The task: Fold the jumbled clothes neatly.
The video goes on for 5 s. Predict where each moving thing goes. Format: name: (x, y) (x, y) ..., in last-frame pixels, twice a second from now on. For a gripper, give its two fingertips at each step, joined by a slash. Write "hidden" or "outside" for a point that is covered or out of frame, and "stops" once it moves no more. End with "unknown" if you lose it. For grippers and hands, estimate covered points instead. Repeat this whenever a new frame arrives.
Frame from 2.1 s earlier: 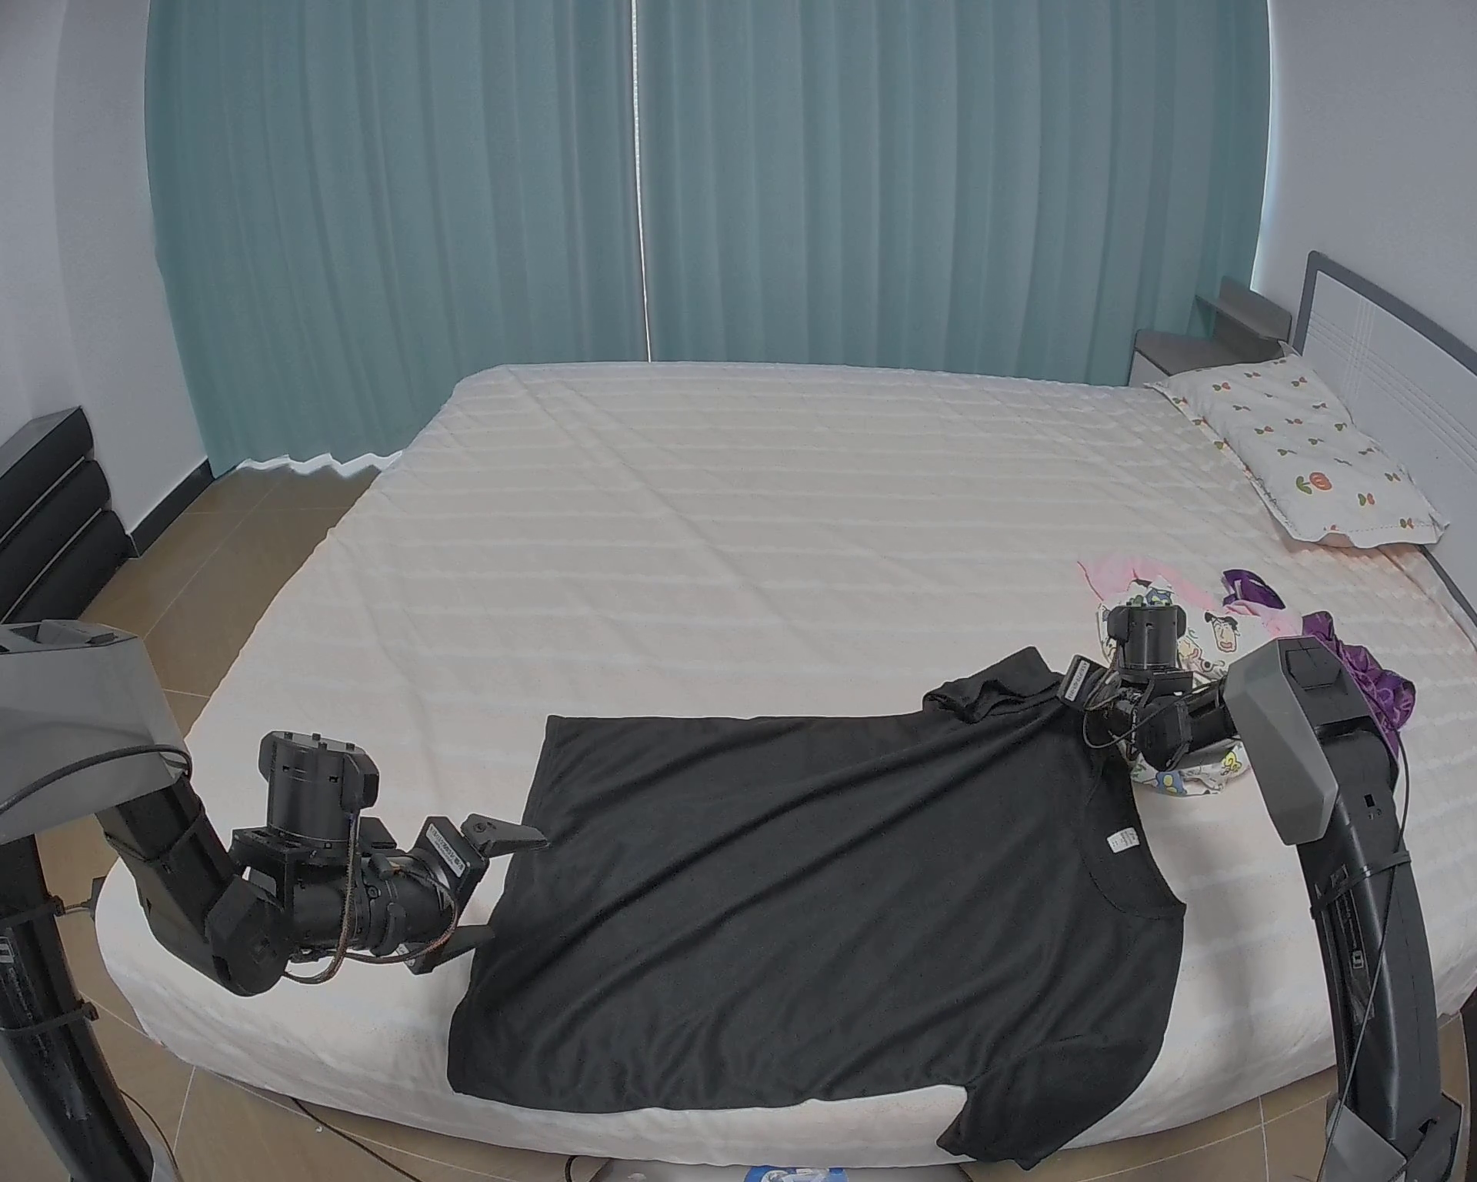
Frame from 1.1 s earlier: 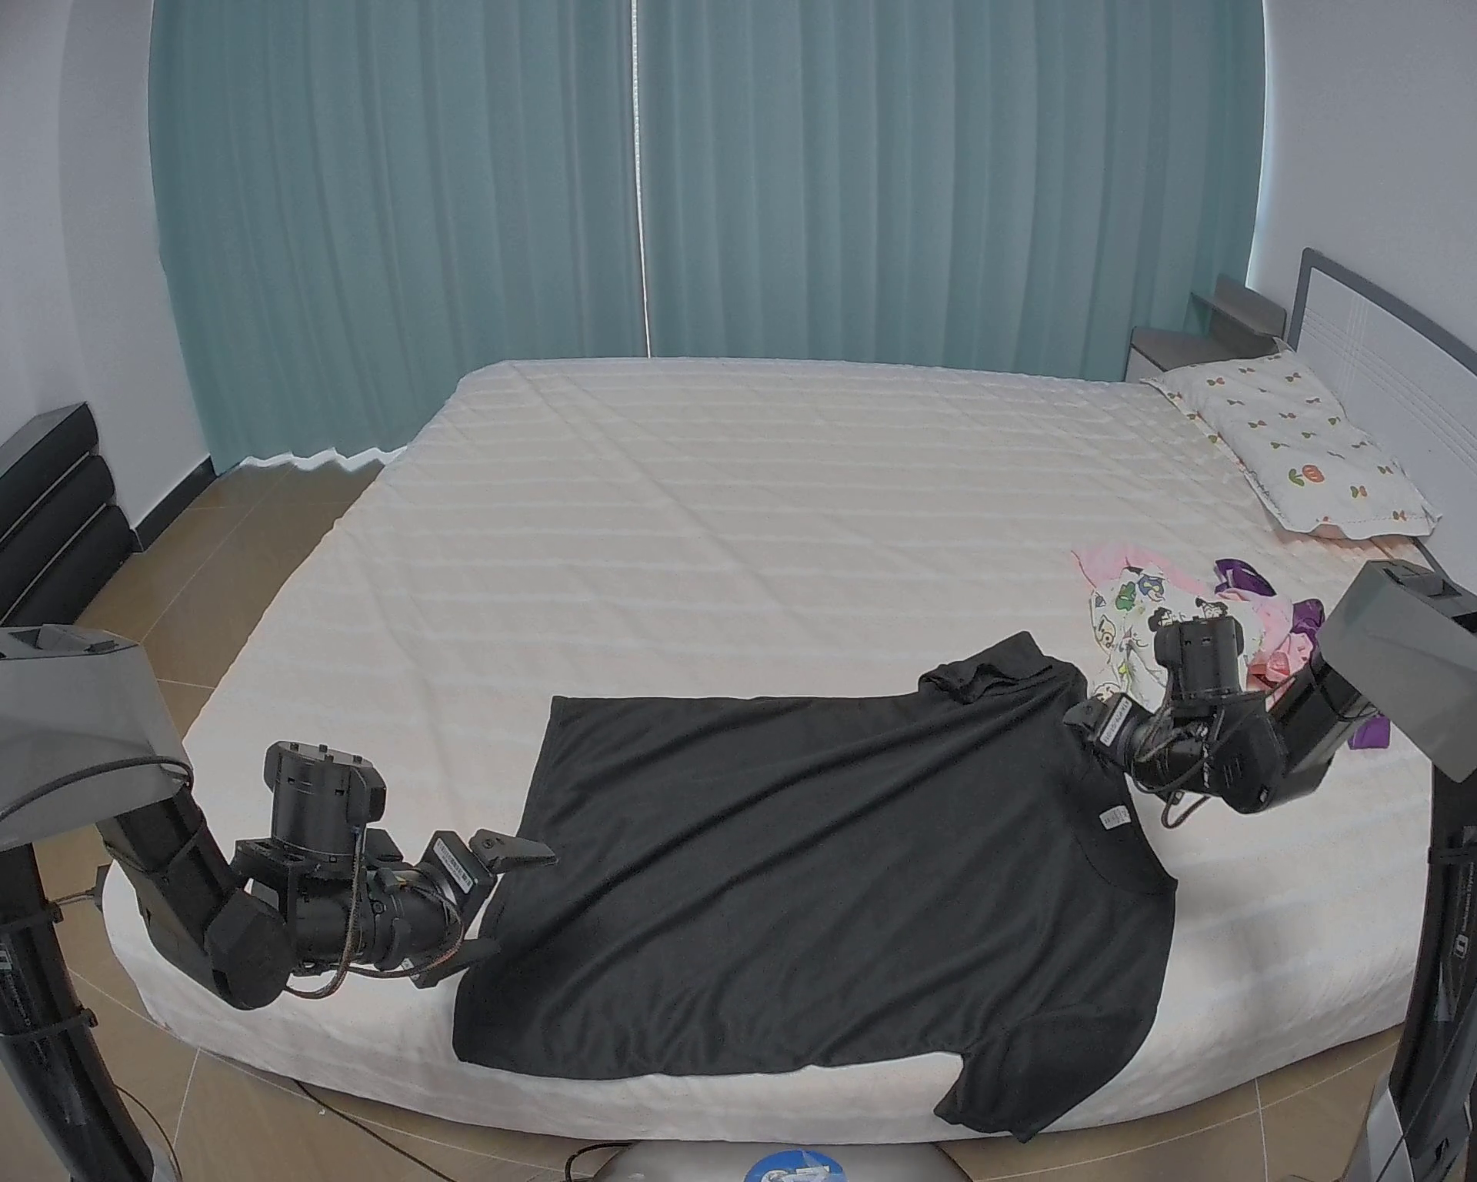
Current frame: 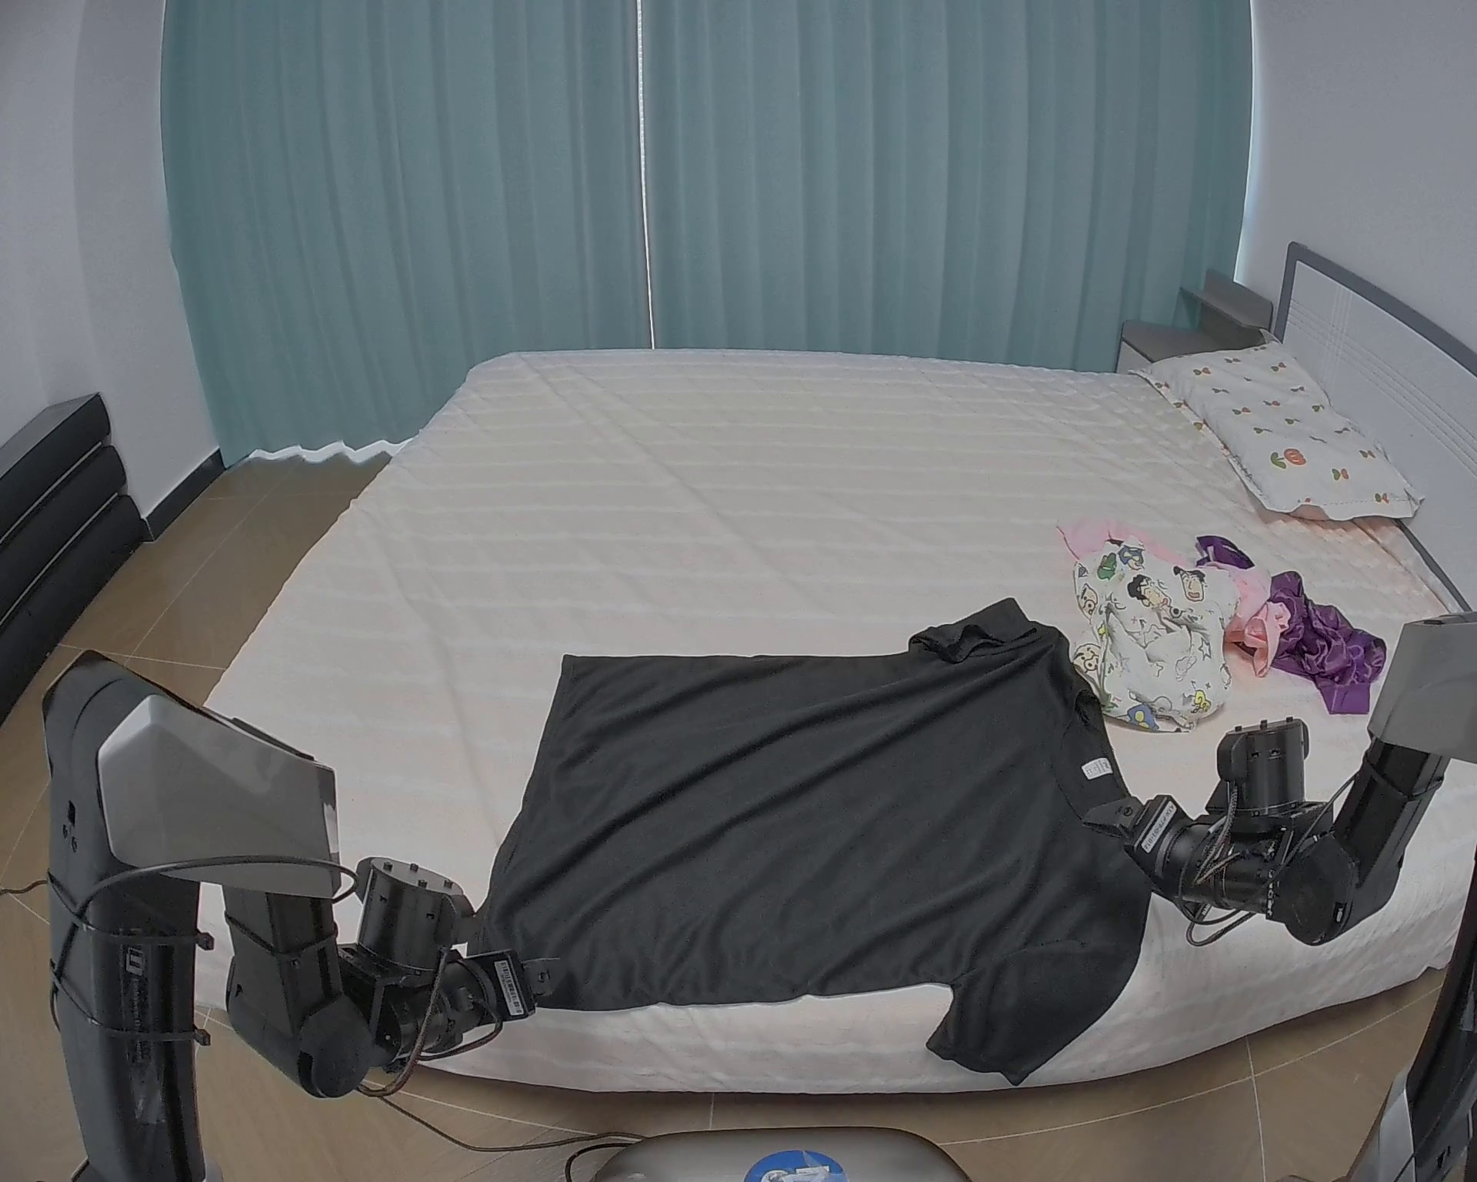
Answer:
robot's left gripper: (459, 979)/(557, 963) (469, 969)/(562, 952) (501, 963)/(507, 961) (524, 913)/(528, 909) (510, 874)/(513, 869) stops
robot's right gripper: (1092, 814)/(1150, 876) (1090, 814)/(1148, 876) (1089, 815)/(1147, 877) (1086, 815)/(1148, 872) (1095, 878)/(1168, 915) (1124, 895)/(1138, 902) (1144, 813)/(1147, 815) (1088, 747)/(1157, 781) (1088, 816)/(1151, 844) (1098, 767)/(1102, 769) (1081, 755)/(1149, 792)

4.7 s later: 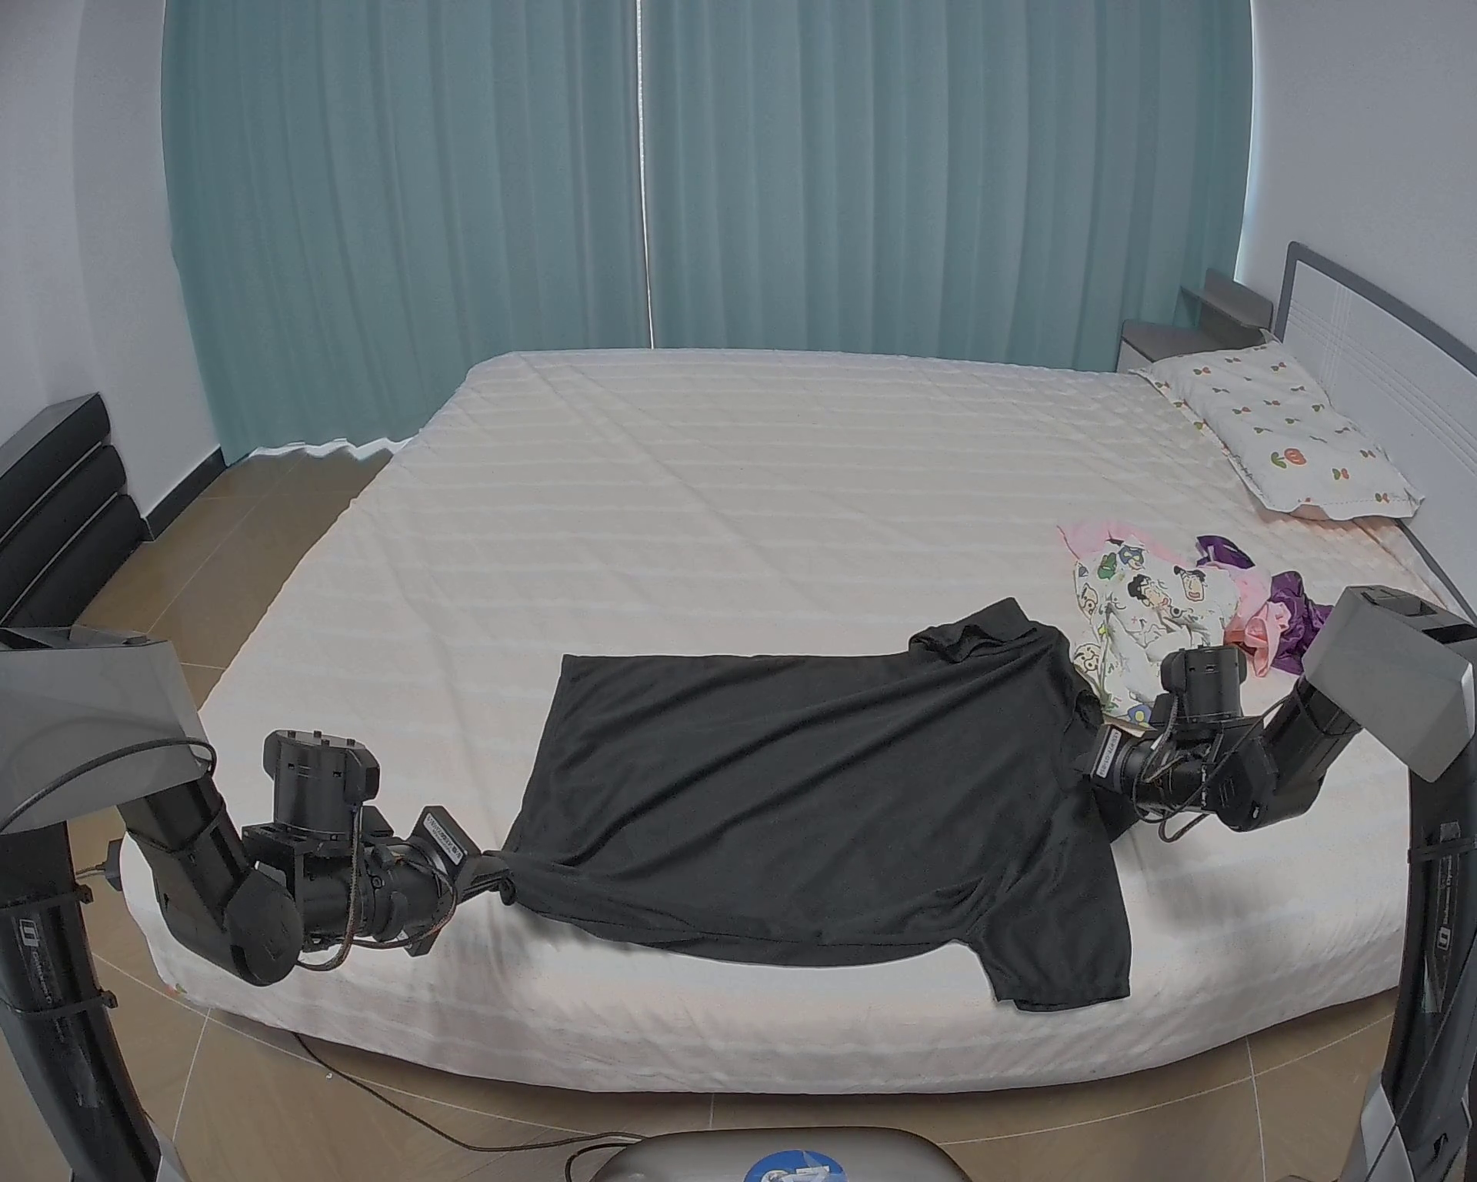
black T-shirt: (842, 808) (842, 808) (842, 808) (842, 808) (842, 808) (847, 810) (849, 810) (845, 820) (831, 843) (840, 815) (842, 799)
robot's left gripper: (505, 872)/(508, 867) (505, 871)/(508, 867) (505, 871)/(508, 866) (506, 871)/(508, 866) (505, 871)/(508, 867) (504, 873)/(507, 868) (490, 891)/(494, 888) (469, 948)/(473, 946) (471, 1011)/(476, 1010) (487, 927)/(491, 924) (487, 884)/(491, 879)
robot's right gripper: (1075, 756)/(1106, 772) (1092, 807)/(1160, 843) (1093, 956)/(1171, 975) (1071, 966)/(1151, 979) (1106, 972)/(1111, 973) (1162, 976)/(1166, 977) (1217, 959)/(1221, 961) (1243, 947)/(1247, 948) (1251, 958)/(1255, 960) (1252, 815)/(1255, 817) (1228, 750)/(1232, 752)

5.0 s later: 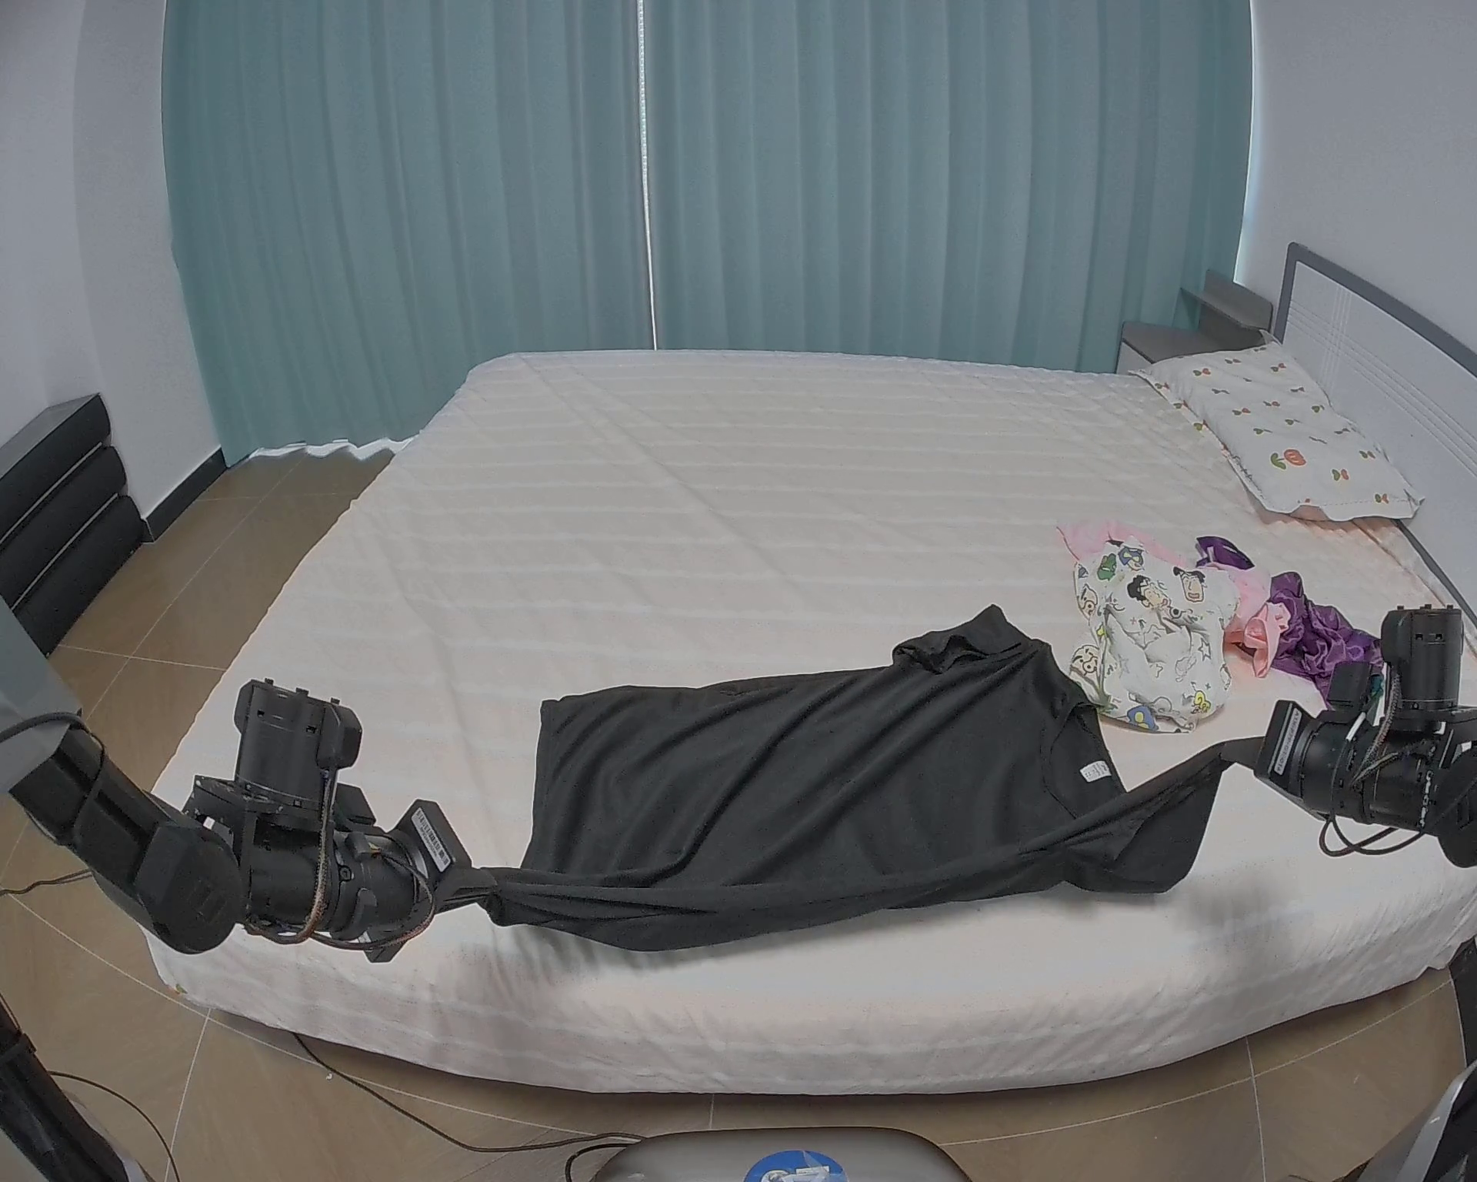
robot's left gripper: (487, 884)/(491, 879) (462, 880)/(466, 876) (493, 847)/(497, 842) (517, 810)/(520, 805) (526, 802)/(532, 794) (498, 856)/(559, 773) (510, 832)/(550, 732) (513, 856)/(553, 755) stops
robot's right gripper: (1228, 750)/(1232, 752) (1219, 793)/(1223, 795) (1205, 725)/(1209, 728) (1156, 694)/(1160, 696) (1111, 697)/(1115, 699) (1070, 706)/(1128, 768) (1029, 725)/(1083, 792) (1003, 735)/(1058, 797) (1037, 767)/(1040, 770) (1049, 764)/(1053, 767) (1059, 758)/(1063, 761)

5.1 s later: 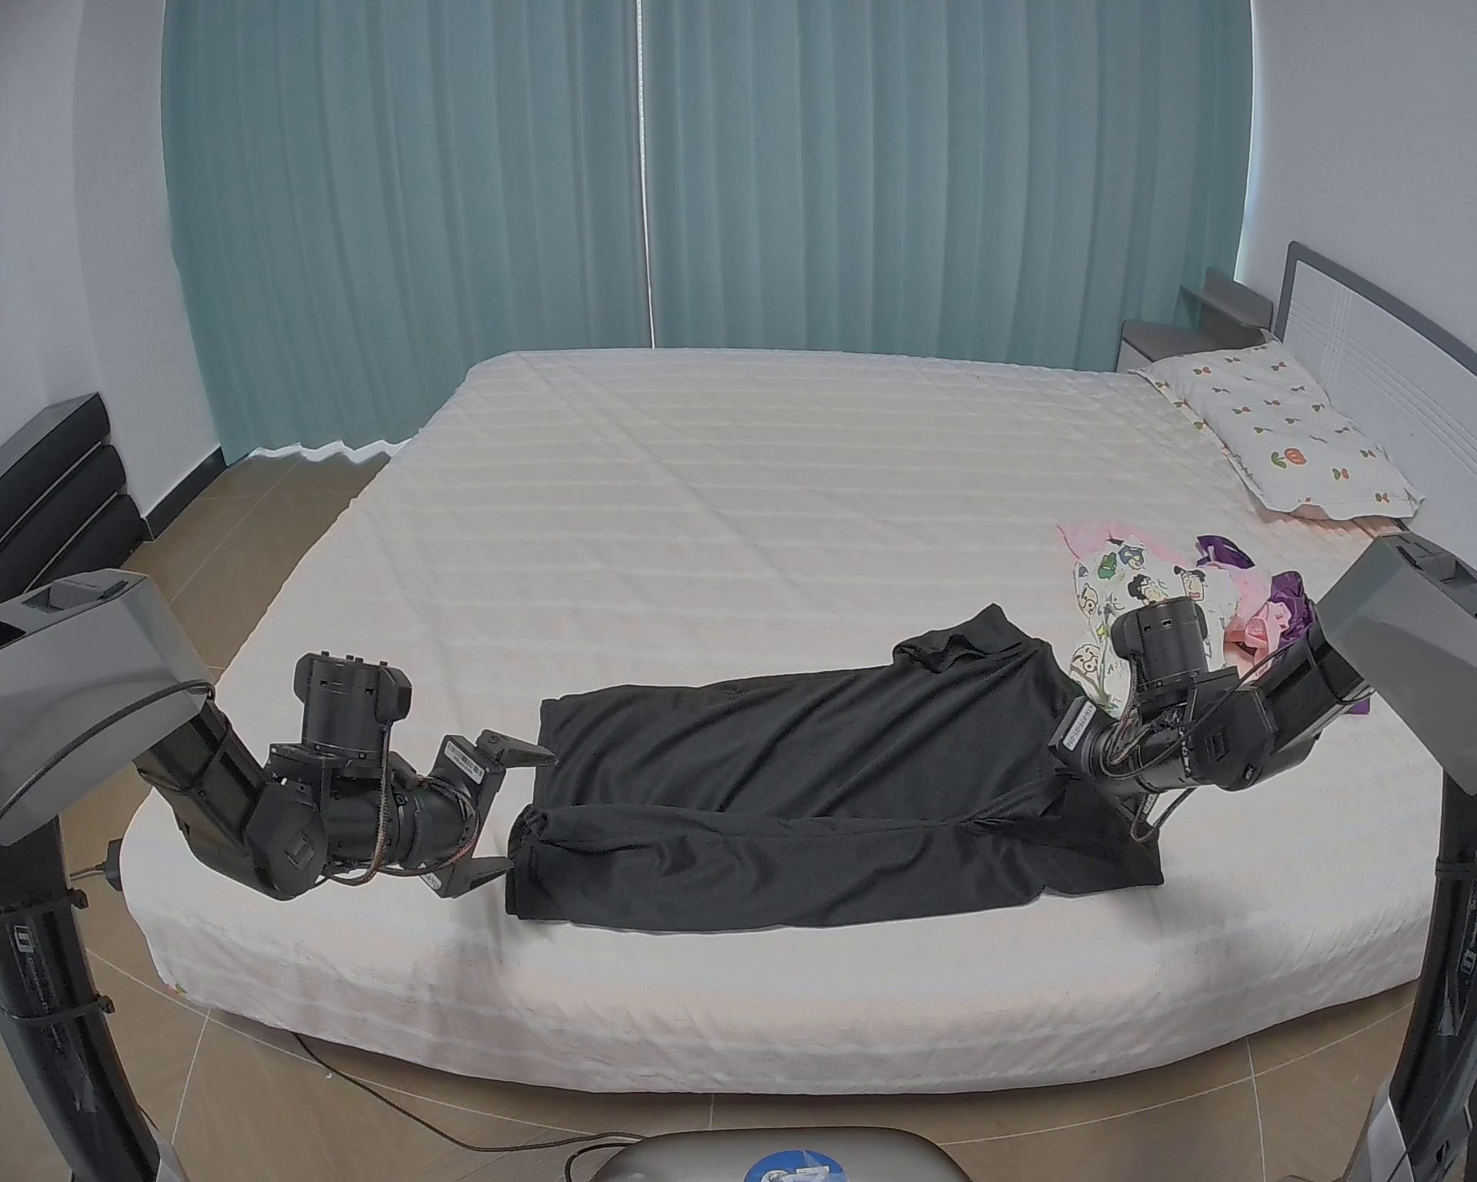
black T-shirt: (835, 799) (835, 799) (835, 799) (835, 799) (835, 799) (835, 799) (836, 802) (838, 816) (840, 831) (842, 843) (827, 847)
robot's right gripper: (1065, 763)/(1069, 766) (1061, 845)/(1098, 867) (1077, 799)/(1158, 850) (1055, 776)/(1124, 831) (1099, 820)/(1103, 823) (1127, 834)/(1131, 837) (1103, 780)/(1166, 836) stops

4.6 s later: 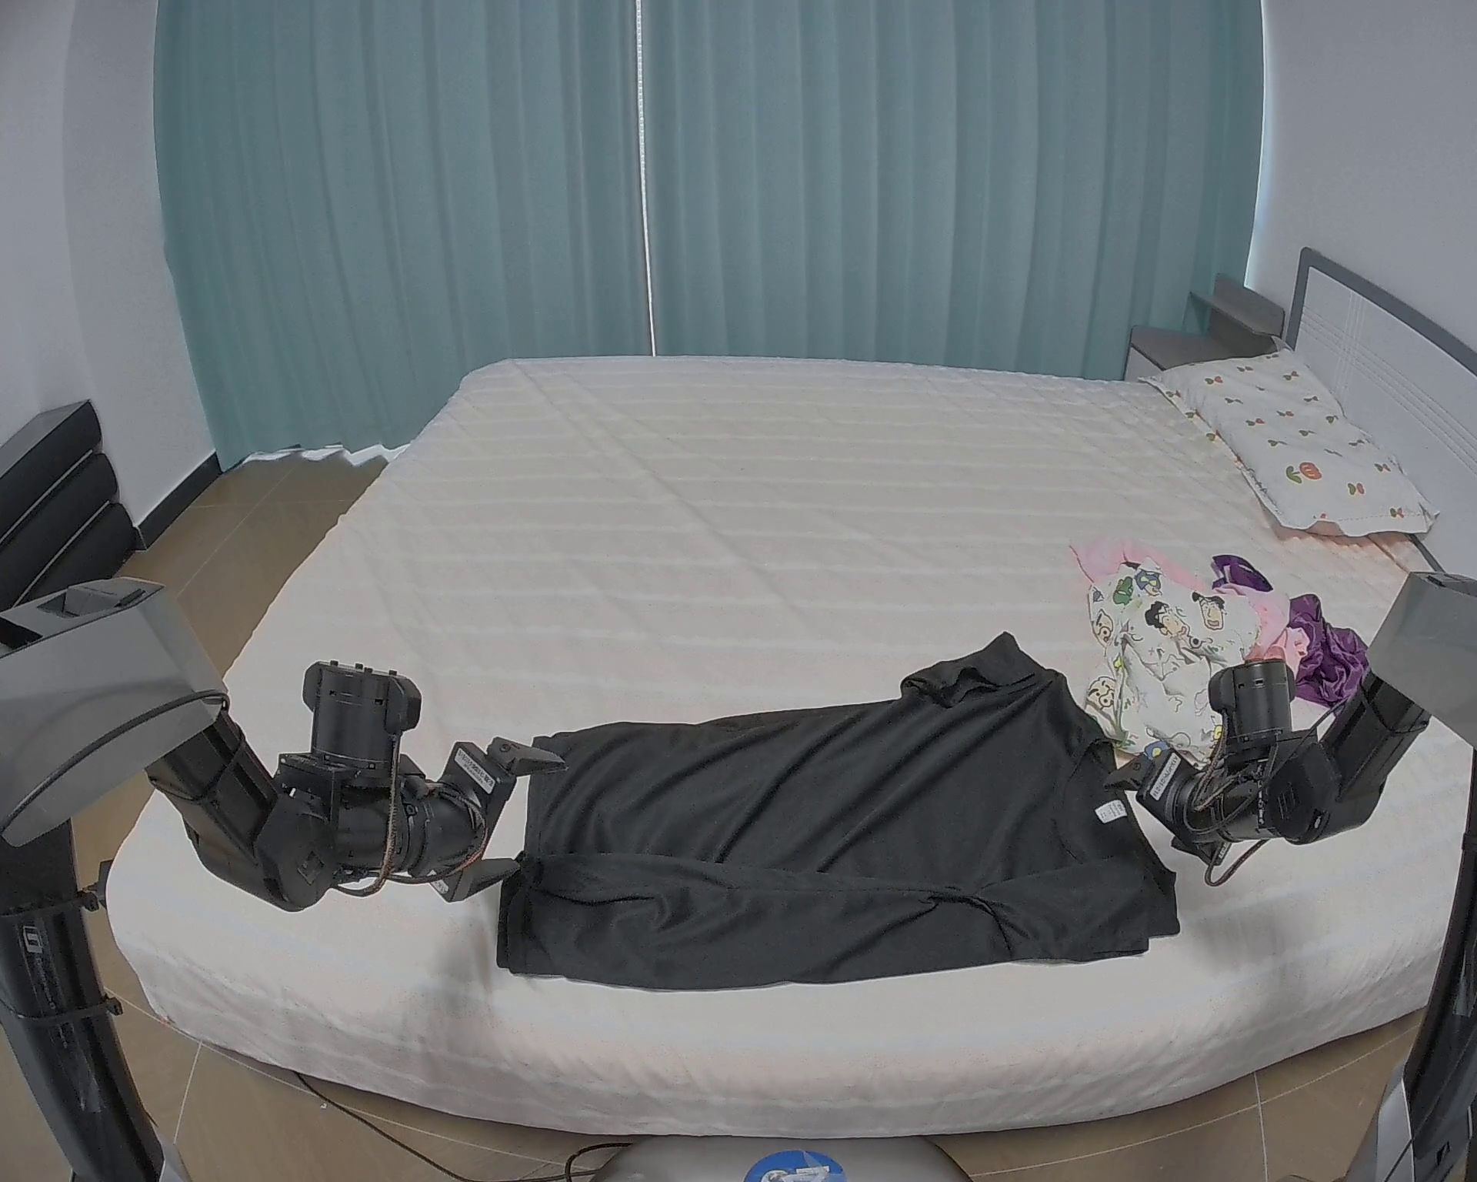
black T-shirt: (842, 843) (822, 848) (801, 853) stops
robot's left gripper: (518, 862)/(563, 766) (520, 867)/(566, 771) (481, 878)/(542, 795) (447, 848)/(528, 813) (455, 873)/(538, 847) (480, 880)/(485, 878) (484, 851)/(488, 848) (488, 852)/(492, 848) (487, 848)/(491, 845) (487, 844)/(491, 840) (476, 841)/(480, 837)
robot's right gripper: (1113, 778)/(1176, 835) (1113, 778)/(1176, 834) (1110, 779)/(1174, 835) (1106, 784)/(1171, 838) (1103, 786)/(1169, 839) (1098, 790)/(1164, 842) (1086, 799)/(1152, 844) (1067, 822)/(1131, 845) (1045, 869)/(1098, 884) (1077, 879)/(1081, 880) (1094, 844)/(1098, 845)

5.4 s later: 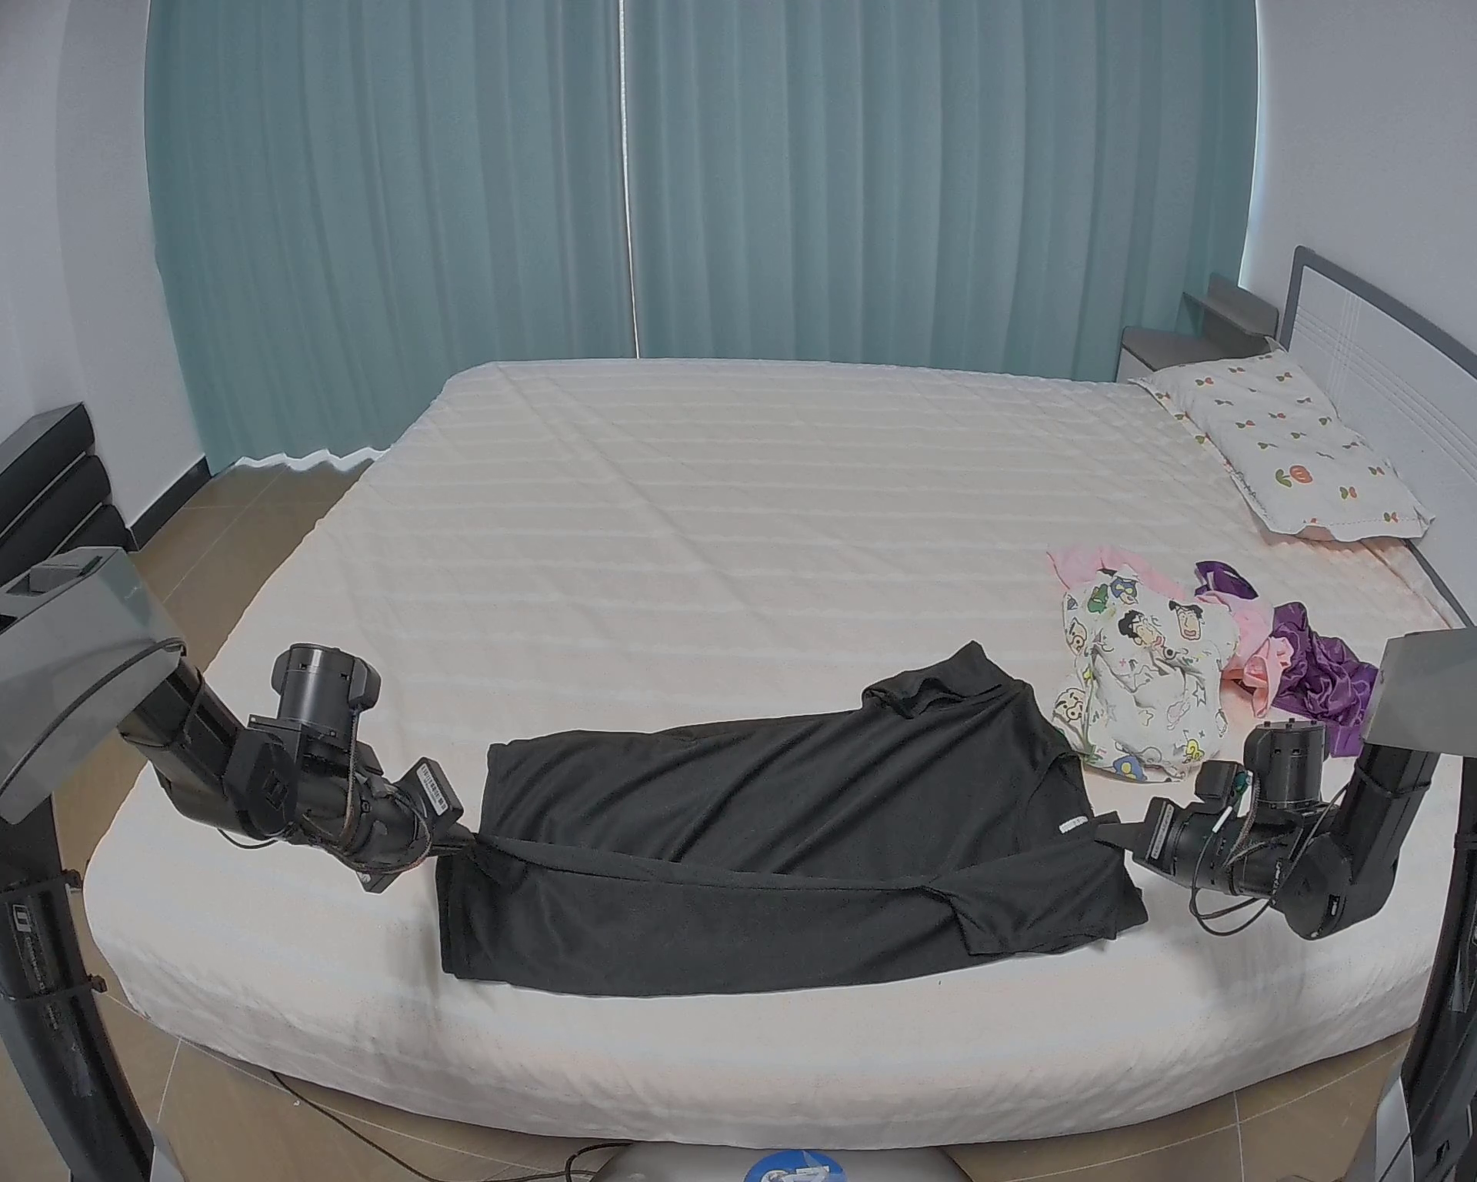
robot's left gripper: (466, 843)/(471, 839) (459, 869)/(464, 864) (437, 908)/(442, 904) (416, 902)/(420, 897) (409, 892)/(413, 887) (428, 872)/(432, 867) (446, 878)/(450, 874) (455, 878)/(460, 874) (441, 894)/(500, 857) (453, 932)/(528, 867) (442, 932)/(514, 863)
robot's right gripper: (1104, 826)/(1107, 828) (1123, 823)/(1125, 825) (1147, 825)/(1150, 827) (1153, 829)/(1155, 830) (1152, 838)/(1154, 839) (1127, 833)/(1129, 834) (1112, 845)/(1115, 846) (1103, 851)/(1106, 853) (1074, 847)/(1117, 862) (1075, 834)/(1132, 858) (1075, 835)/(1132, 859)

